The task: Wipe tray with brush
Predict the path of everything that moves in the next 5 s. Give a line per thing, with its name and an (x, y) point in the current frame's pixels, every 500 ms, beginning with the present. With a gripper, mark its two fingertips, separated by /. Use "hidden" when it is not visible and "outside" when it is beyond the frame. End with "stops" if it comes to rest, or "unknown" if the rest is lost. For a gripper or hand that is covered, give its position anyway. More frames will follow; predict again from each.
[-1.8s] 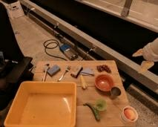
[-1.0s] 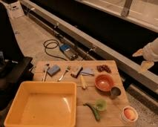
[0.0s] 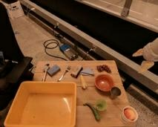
robot's right gripper: (140, 73)/(133, 57) (138, 70)/(127, 55) (138, 70)/(127, 55) (137, 70)/(126, 55) (137, 69)/(125, 54) (131, 70)/(118, 56) (127, 69)/(114, 57) (114, 71)/(101, 60) (102, 67)/(90, 56) (101, 67)/(90, 56) (90, 66)/(77, 57)

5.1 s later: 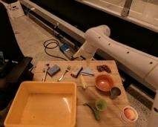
robot's right gripper: (87, 66)/(74, 58) (71, 67)/(57, 61) (65, 69)/(51, 63) (65, 68)/(50, 63) (56, 66)/(42, 62) (53, 67)/(40, 64) (50, 72)/(37, 69) (50, 72)/(37, 69) (47, 77)/(34, 74) (48, 78)/(35, 75) (47, 78)/(38, 76)

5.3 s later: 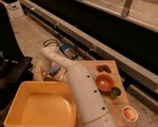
white brush with black stripe: (44, 73) (43, 74) (42, 72) (42, 70) (47, 68) (48, 73) (47, 84) (47, 91) (46, 94) (45, 101) (45, 109)
robot's right gripper: (45, 78)/(41, 77) (44, 78)/(43, 78) (43, 75)/(42, 75) (43, 69)/(42, 69) (50, 65)/(49, 65) (50, 69)/(49, 69) (48, 80)/(47, 80) (47, 89)/(46, 89) (47, 89)/(46, 89) (44, 93)/(43, 94) (42, 104)/(41, 104)

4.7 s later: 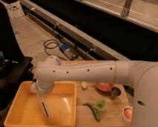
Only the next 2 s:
white brush with black stripe: (44, 106) (45, 110) (45, 110) (45, 112) (49, 116)
robot's right gripper: (42, 99)/(41, 99) (43, 105)/(42, 106) (43, 105)/(42, 106) (42, 108)/(41, 108) (45, 110)/(43, 110)

